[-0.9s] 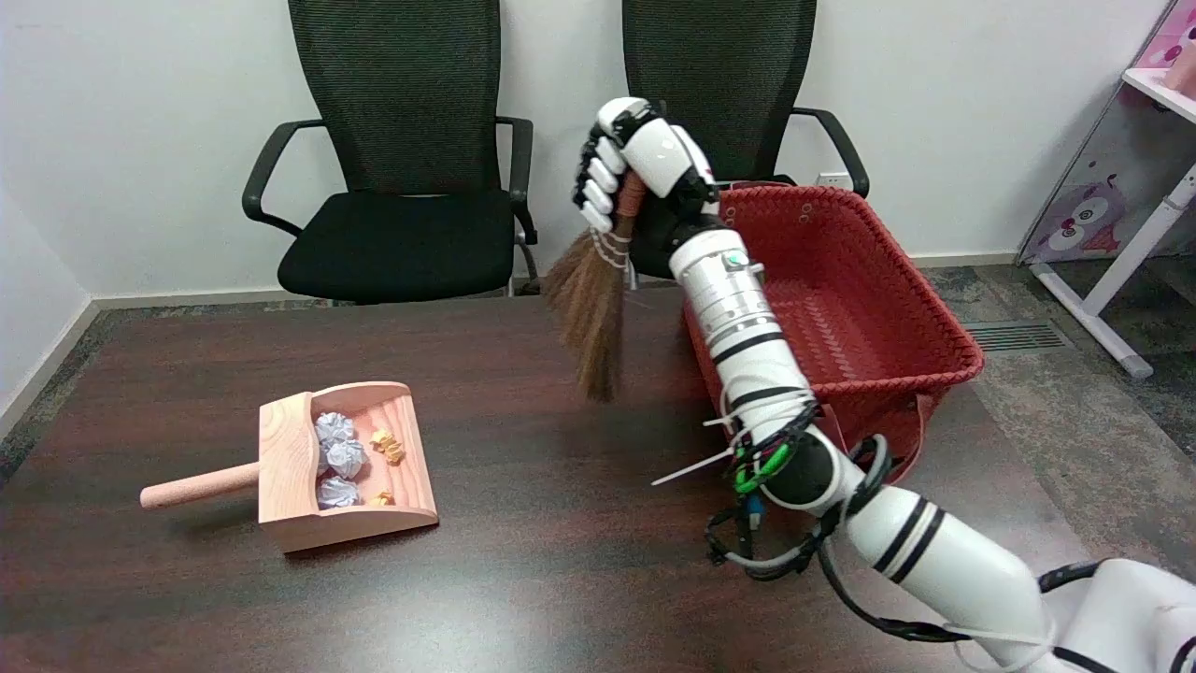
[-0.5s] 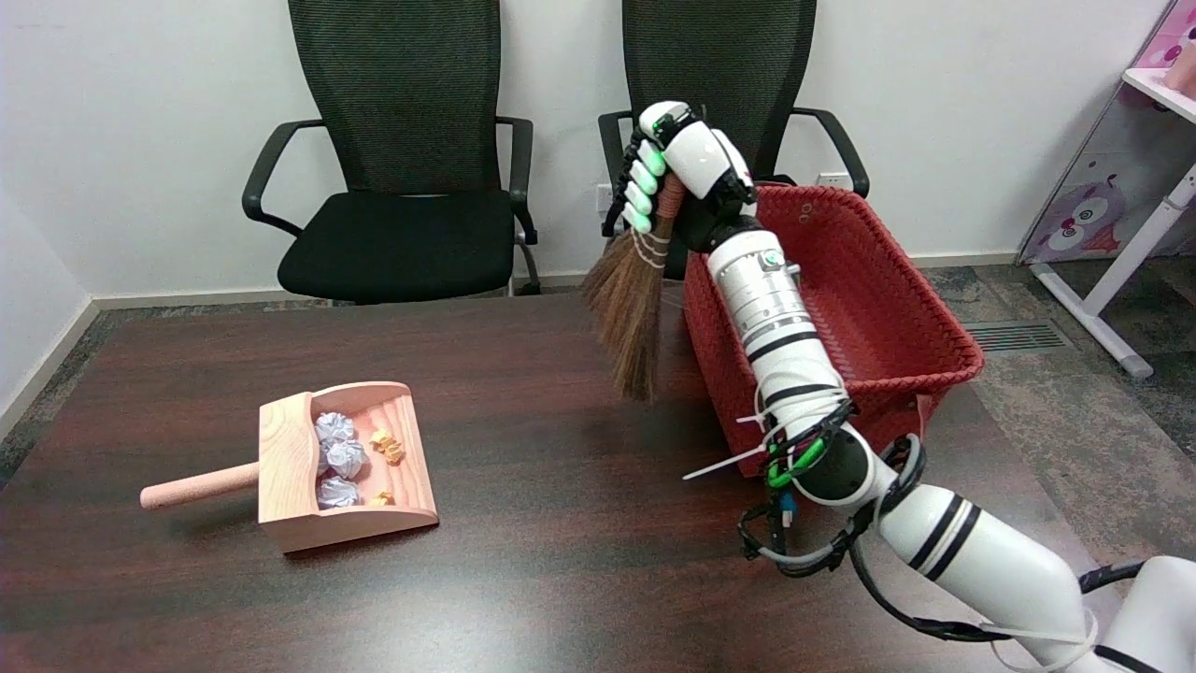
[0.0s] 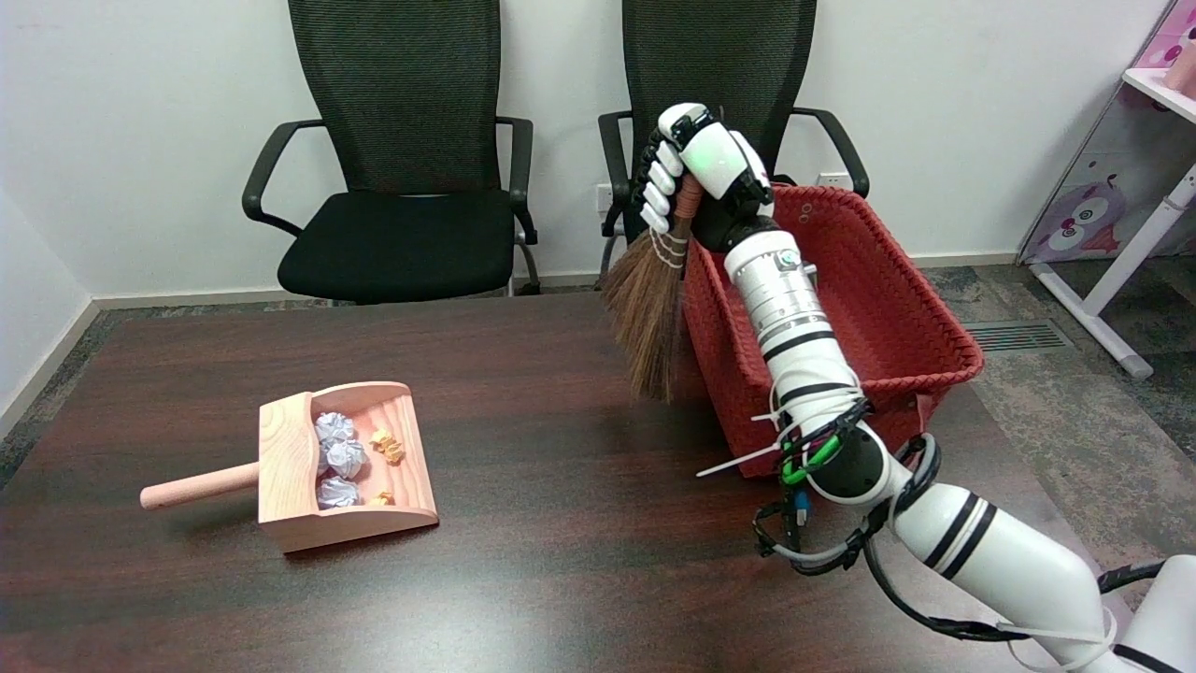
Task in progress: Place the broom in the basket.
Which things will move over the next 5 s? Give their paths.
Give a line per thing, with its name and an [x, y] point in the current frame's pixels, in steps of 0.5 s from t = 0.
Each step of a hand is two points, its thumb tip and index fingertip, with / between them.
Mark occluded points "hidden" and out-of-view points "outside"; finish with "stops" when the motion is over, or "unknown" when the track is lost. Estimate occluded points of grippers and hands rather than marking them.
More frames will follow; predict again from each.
brown straw hand broom: [656, 288] [695, 206] [734, 123] [805, 155] [833, 207] [793, 271] [762, 306] [751, 322] [747, 333] stops
white five-fingered robot hand: [665, 146]/[678, 168] [720, 73]/[735, 84] [774, 0]/[792, 0] [846, 6]/[861, 22] [862, 46]/[875, 71] [795, 130]/[804, 155] [741, 191]/[749, 213] [712, 228]/[712, 227] [693, 259]/[681, 222] [677, 272]/[657, 208] [672, 213]/[663, 151]

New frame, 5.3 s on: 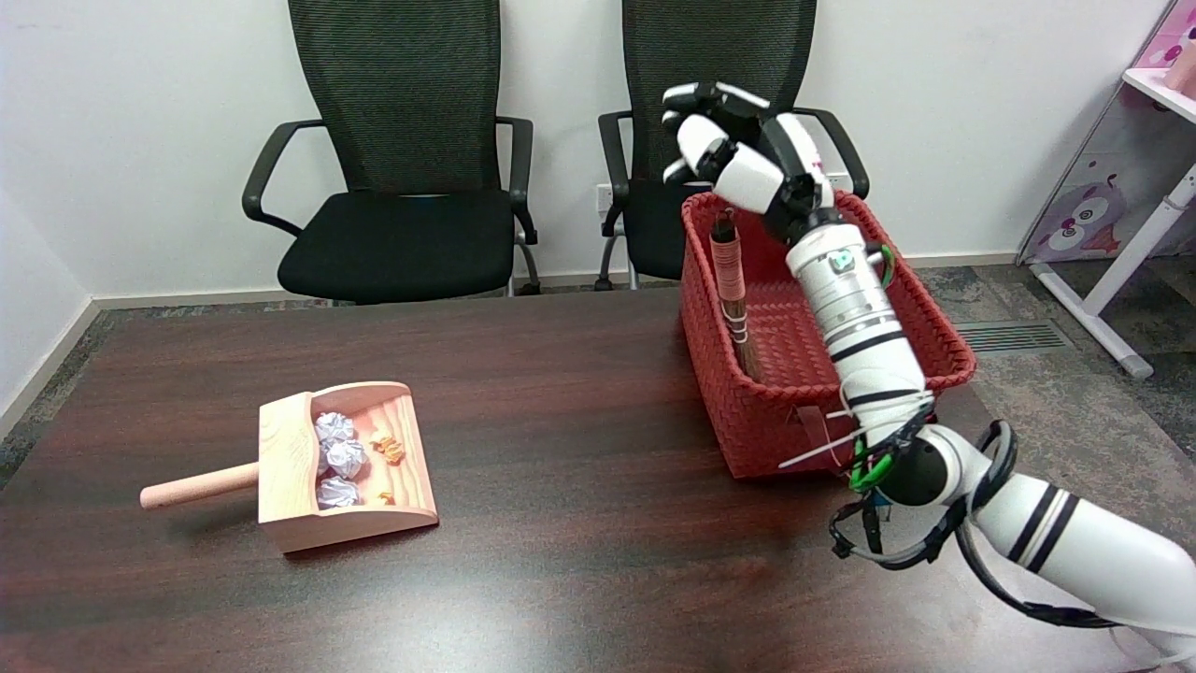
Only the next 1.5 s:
white five-fingered robot hand: [669, 178]/[667, 118] [673, 135]/[665, 47] [656, 120]/[635, 10] [666, 112]/[636, 1]

